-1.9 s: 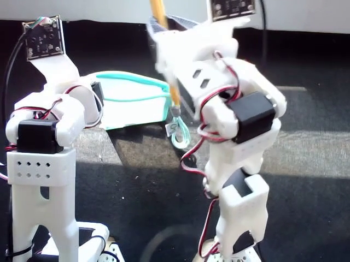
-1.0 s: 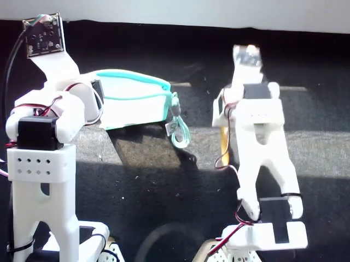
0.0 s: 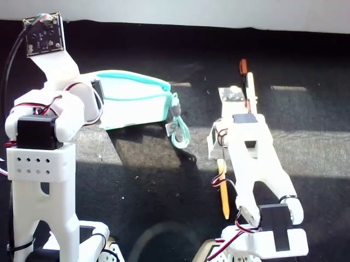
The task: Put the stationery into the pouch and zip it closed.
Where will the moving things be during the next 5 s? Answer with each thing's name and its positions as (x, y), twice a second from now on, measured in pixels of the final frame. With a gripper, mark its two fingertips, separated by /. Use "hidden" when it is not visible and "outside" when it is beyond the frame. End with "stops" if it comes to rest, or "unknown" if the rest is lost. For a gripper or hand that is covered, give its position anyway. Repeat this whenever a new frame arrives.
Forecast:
yellow pen: (223, 188) (221, 179) (218, 169) (215, 160) (229, 73) (194, 70) (159, 68) (131, 65) hidden hidden hidden
right gripper: (217, 161)/(227, 160) (215, 152)/(225, 151) (214, 142)/(223, 142) (212, 133)/(220, 133) (234, 42)/(249, 42) (195, 42)/(209, 41) (156, 42)/(170, 40) (125, 45)/(140, 43) (129, 62)/(147, 60) (132, 78)/(154, 76) (204, 59)/(223, 62)

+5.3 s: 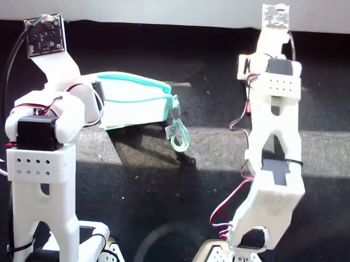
red-capped pen: (246, 86) hidden hidden hidden (192, 76) (192, 76) (193, 77) (193, 80) (203, 69) (224, 50) (223, 119)
right gripper: (246, 72)/(265, 74) (236, 85)/(257, 86) (237, 88)/(254, 89) (238, 91)/(251, 92) (241, 90)/(252, 91) (235, 77)/(254, 78) (194, 84)/(213, 80) (192, 84)/(203, 81) (200, 72)/(207, 70) (220, 54)/(229, 53) (221, 127)/(229, 125)

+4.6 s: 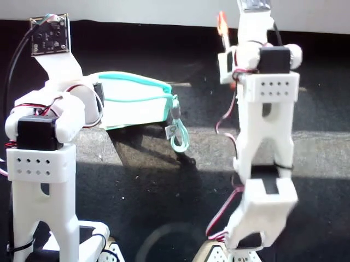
red-capped pen: (227, 50) (222, 136) (218, 162) (218, 164) (218, 168) (218, 167) (219, 168) (228, 142) (210, 65) (166, 50) (134, 55)
right gripper: (224, 55)/(232, 53) (220, 145)/(228, 144) (216, 170)/(224, 168) (214, 166)/(224, 164) (208, 145)/(224, 142) (201, 149)/(218, 145) (212, 146)/(221, 145) (223, 114)/(231, 114) (203, 32)/(221, 31) (149, 11)/(166, 8) (114, 23)/(131, 19)

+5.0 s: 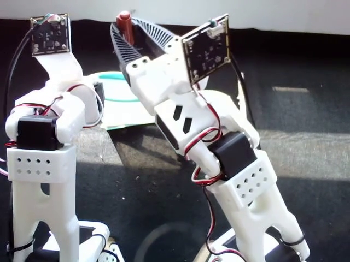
red-capped pen: (134, 55) (134, 77) (139, 93) hidden hidden hidden hidden hidden hidden hidden hidden
white pen: (241, 101) (241, 101) (241, 101) (241, 101) (241, 101) (241, 101) (241, 101) (244, 101) (249, 85) (241, 63) (231, 68)
right gripper: (114, 23)/(131, 19) (117, 57)/(133, 51) (129, 71)/(145, 64) (157, 49)/(183, 39) (198, 67)/(220, 63) (240, 85)/(257, 87) (236, 94)/(252, 96) (241, 94)/(248, 95) (247, 63)/(255, 64) (240, 20)/(255, 19) (227, 26)/(242, 25)

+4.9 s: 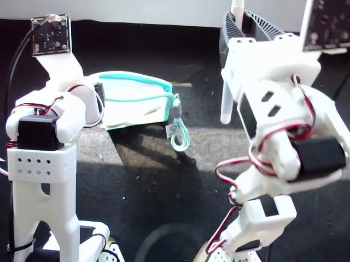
white pen: (232, 58) (228, 109) (224, 145) (224, 156) (225, 156) (226, 145) (212, 112) (175, 70) (141, 43) (132, 68) (136, 92)
right gripper: (228, 12)/(244, 11) (224, 81)/(235, 80) (221, 125)/(229, 125) (219, 140)/(230, 139) (219, 140)/(231, 139) (222, 122)/(230, 122) (207, 86)/(216, 85) (164, 39)/(177, 37) (126, 12)/(142, 9) (118, 46)/(131, 41) (122, 80)/(135, 74)

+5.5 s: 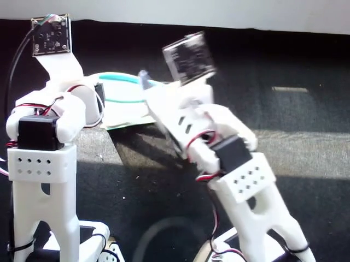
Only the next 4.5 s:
right gripper: (143, 72)/(166, 67) (200, 94)/(220, 96) (178, 121)/(195, 115) (170, 120)/(184, 114) (171, 113)/(182, 109) (173, 111)/(181, 108) (176, 111)/(181, 108) (172, 116)/(178, 112) (160, 126)/(166, 123) (169, 119)/(174, 116)

